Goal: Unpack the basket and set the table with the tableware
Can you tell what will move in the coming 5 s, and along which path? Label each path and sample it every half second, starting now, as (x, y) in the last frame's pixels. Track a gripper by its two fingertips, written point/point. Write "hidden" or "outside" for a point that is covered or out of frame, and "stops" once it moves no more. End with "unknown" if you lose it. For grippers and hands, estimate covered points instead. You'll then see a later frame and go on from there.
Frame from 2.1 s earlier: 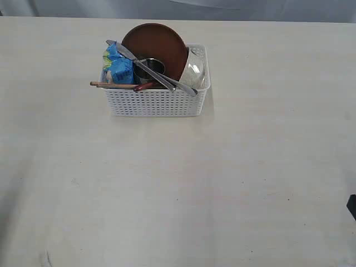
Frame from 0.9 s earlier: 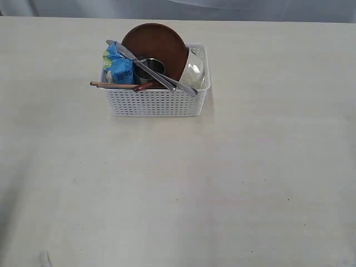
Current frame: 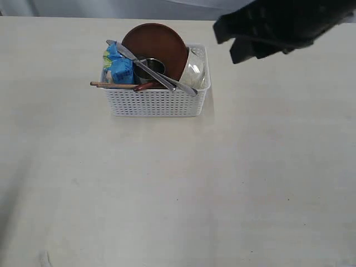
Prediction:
silver table knife: (141, 65) (141, 65) (141, 65) (141, 65) (140, 65) (140, 65) (140, 56) (141, 61) (143, 105) (144, 149) (135, 175)
robot's right gripper: (229, 57)/(253, 52) (151, 57)/(171, 51) (136, 79)/(153, 71) (135, 75)/(152, 67) (137, 80)/(153, 71) (144, 76)/(149, 72) (144, 63)/(150, 60) (150, 50)/(156, 47) (157, 89)/(164, 88) (142, 177)/(150, 176) (132, 182)/(140, 184)

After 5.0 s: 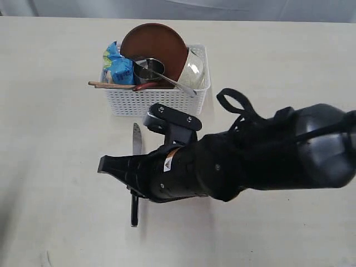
silver table knife: (135, 175) (126, 180) (127, 183) stops
silver fork: (164, 77) (164, 77) (164, 77) (164, 77) (164, 77) hidden (164, 77) (164, 77) (160, 64) (156, 50) (154, 48)
robot's right gripper: (132, 182)/(140, 184) (122, 188)/(129, 190) (123, 191)/(130, 193) (123, 192)/(130, 194) (122, 181)/(141, 186) (119, 120)/(137, 118) (153, 73)/(167, 65) (158, 83)/(170, 73) (164, 86)/(174, 77) (167, 60)/(168, 60) (142, 33)/(143, 32)

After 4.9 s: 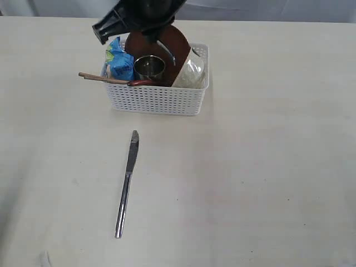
silver fork: (152, 38) (161, 89) (169, 140) (170, 182) (153, 185) (152, 185) (148, 187) (148, 187) (148, 187) (146, 187) (144, 186)
robot's right gripper: (149, 39)/(150, 38) (162, 72)/(164, 71) (167, 179)/(168, 179) (166, 195)/(167, 195) (145, 195)/(146, 195) (142, 193)/(150, 196) (135, 187)/(153, 194) (144, 164)/(162, 163) (150, 184)/(168, 182) (142, 179)/(160, 177) (140, 180)/(157, 178)

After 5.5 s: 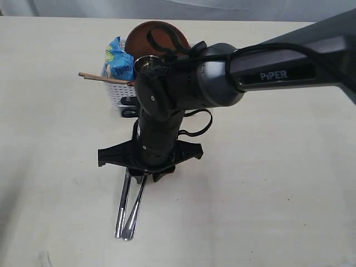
silver fork: (142, 186) (142, 186) (150, 184) (146, 182) (137, 181) stops
robot's right gripper: (138, 179)/(155, 177) (139, 177)/(156, 175) (146, 174)/(149, 174) (144, 172)/(147, 172) (135, 170)/(138, 170) (126, 171)/(145, 171) (129, 127)/(151, 122) (132, 65)/(153, 57) (130, 91)/(141, 74) (131, 99)/(140, 81) (130, 97)/(138, 79)

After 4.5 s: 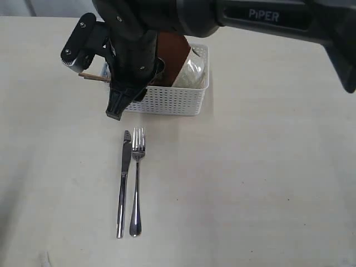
reddish-brown wooden spoon: hidden hidden hidden hidden hidden hidden (155, 84) (155, 84) (156, 82) (160, 76) (164, 71)
robot's right gripper: (131, 99)/(140, 81) (130, 97)/(138, 79) (137, 85)/(137, 84) (144, 83)/(144, 83) (130, 98)/(141, 72) (125, 95)/(133, 75) (123, 92)/(130, 75) (129, 90)/(136, 74) (132, 84)/(135, 76) (140, 70)/(142, 64) (154, 65)/(156, 59)

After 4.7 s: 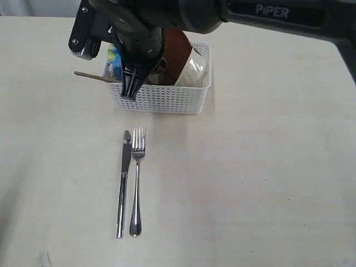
reddish-brown wooden spoon: (161, 73) (166, 69) (169, 63) (174, 47) (192, 23) (201, 10) (178, 79) (181, 141) hidden hidden hidden
robot's right gripper: (148, 67)/(150, 61) (157, 63)/(158, 57) (160, 49)/(162, 43) (162, 30)/(164, 24) outside outside (153, 80)/(155, 73) (157, 121)/(158, 114) (158, 136)/(158, 129) (155, 164)/(154, 159) (152, 170)/(152, 170)

